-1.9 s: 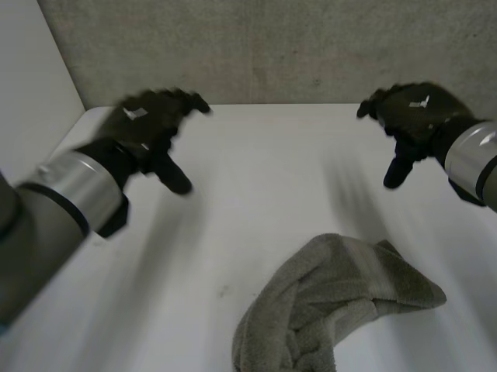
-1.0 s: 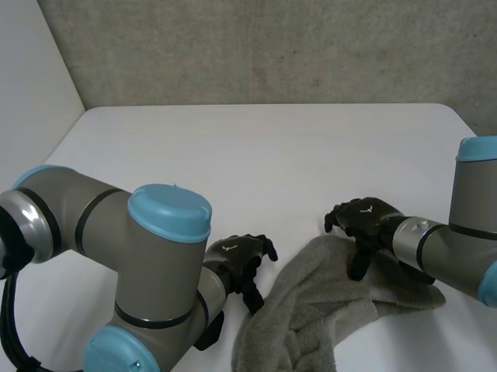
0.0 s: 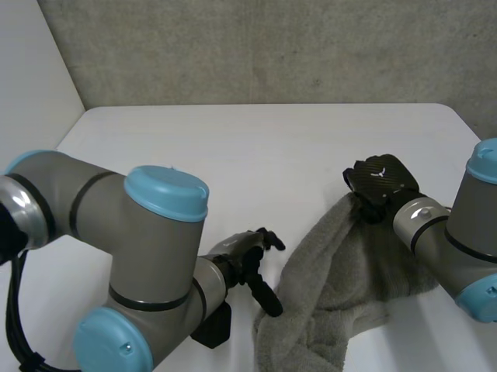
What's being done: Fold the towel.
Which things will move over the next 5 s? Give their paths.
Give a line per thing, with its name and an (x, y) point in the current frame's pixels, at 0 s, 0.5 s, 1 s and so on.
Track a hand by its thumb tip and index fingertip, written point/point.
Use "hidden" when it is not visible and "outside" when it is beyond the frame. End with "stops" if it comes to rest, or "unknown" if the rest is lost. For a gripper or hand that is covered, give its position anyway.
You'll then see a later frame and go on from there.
gray towel: (342, 284) (326, 245) (225, 147) (226, 183) (227, 219) (227, 219) (227, 219) (227, 219) (227, 219) (233, 215) (274, 174)
left robot hand: (276, 312)/(282, 248) (268, 228)/(277, 203) (200, 172)/(211, 143) (163, 224)/(182, 183) (125, 276)/(154, 224) (111, 280)/(138, 234) (107, 274)/(128, 241) (109, 280)/(134, 237) (112, 279)/(136, 238) (110, 256)/(127, 234) (63, 156)/(81, 131)
right robot hand: (367, 217)/(353, 192) (357, 141)/(345, 116) (326, 150)/(314, 124) (350, 185)/(338, 160) (374, 219)/(362, 197) (372, 222)/(359, 199) (370, 226)/(357, 201) (370, 228)/(357, 204) (370, 230)/(356, 206) (371, 225)/(358, 202) (443, 139)/(430, 112)

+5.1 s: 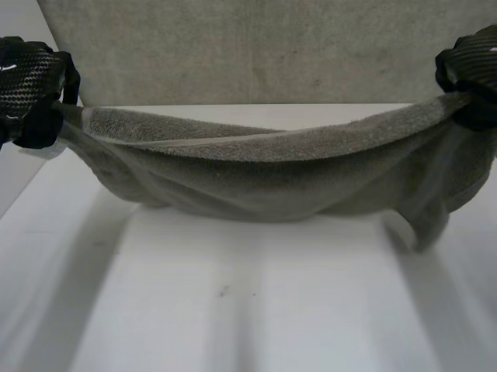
gray towel: (283, 164) (291, 194) (255, 116) (266, 199) (266, 199) (266, 199) (270, 204) (279, 218) (281, 225) (275, 222) (268, 218)
left robot hand: (51, 132)/(70, 105) (130, 135)/(142, 116) (113, 116)/(122, 96) (127, 202)/(137, 180) (126, 205)/(137, 181) (125, 207)/(136, 184) (117, 200)/(128, 179) (103, 186)/(116, 167) (91, 190)/(106, 172) (82, 223)/(100, 203) (72, 256)/(95, 235)
right robot hand: (461, 118)/(447, 90) (405, 119)/(393, 99) (381, 127)/(370, 101) (401, 237)/(374, 187) (400, 223)/(370, 176) (381, 213)/(360, 180) (399, 190)/(384, 173) (437, 159)/(423, 139) (462, 155)/(446, 134) (467, 193)/(447, 171) (472, 231)/(447, 208)

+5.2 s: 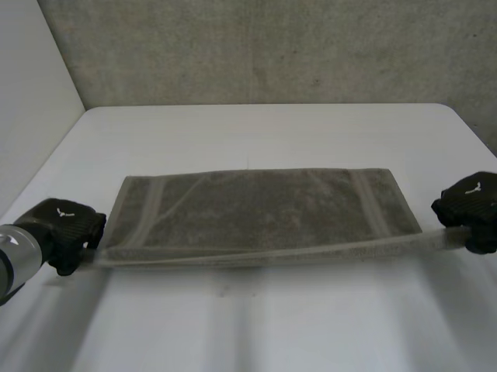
gray towel: (266, 217) (266, 200) (262, 199) (262, 202) (262, 201) (301, 206) (316, 214) (297, 215) (289, 215) (279, 216) (269, 217)
left robot hand: (68, 270)/(92, 248) (120, 183)/(129, 163) (141, 184)/(155, 132) (120, 170)/(136, 94) (127, 187)/(139, 109) (132, 199)/(141, 119) (135, 191)/(143, 109) (170, 183)/(185, 103) (189, 181)/(205, 103) (182, 180)/(195, 101) (175, 179)/(186, 98)
right robot hand: (474, 246)/(447, 223) (418, 167)/(407, 147) (396, 165)/(382, 114) (416, 184)/(400, 126) (413, 208)/(401, 175) (412, 222)/(402, 205) (295, 183)/(276, 157) (309, 211)/(285, 167) (303, 228)/(275, 177) (278, 227)/(249, 182) (253, 225)/(223, 188)

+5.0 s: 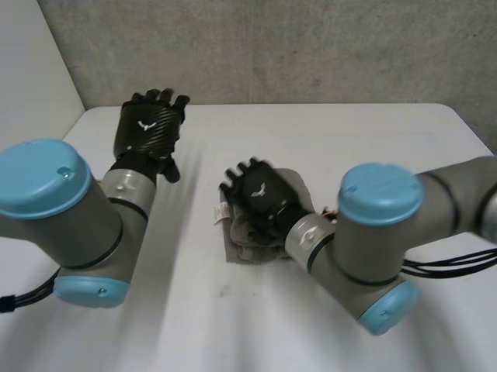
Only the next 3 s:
left robot hand: (175, 179)/(186, 98) (176, 154)/(186, 65) (177, 130)/(186, 31) (166, 122)/(174, 19) (145, 126)/(153, 23) (133, 129)/(141, 25) (132, 129)/(141, 26)
right robot hand: (253, 225)/(223, 188) (305, 171)/(287, 113) (357, 117)/(352, 39) (381, 104)/(379, 19) (388, 120)/(382, 36) (391, 131)/(382, 48) (389, 136)/(379, 53)

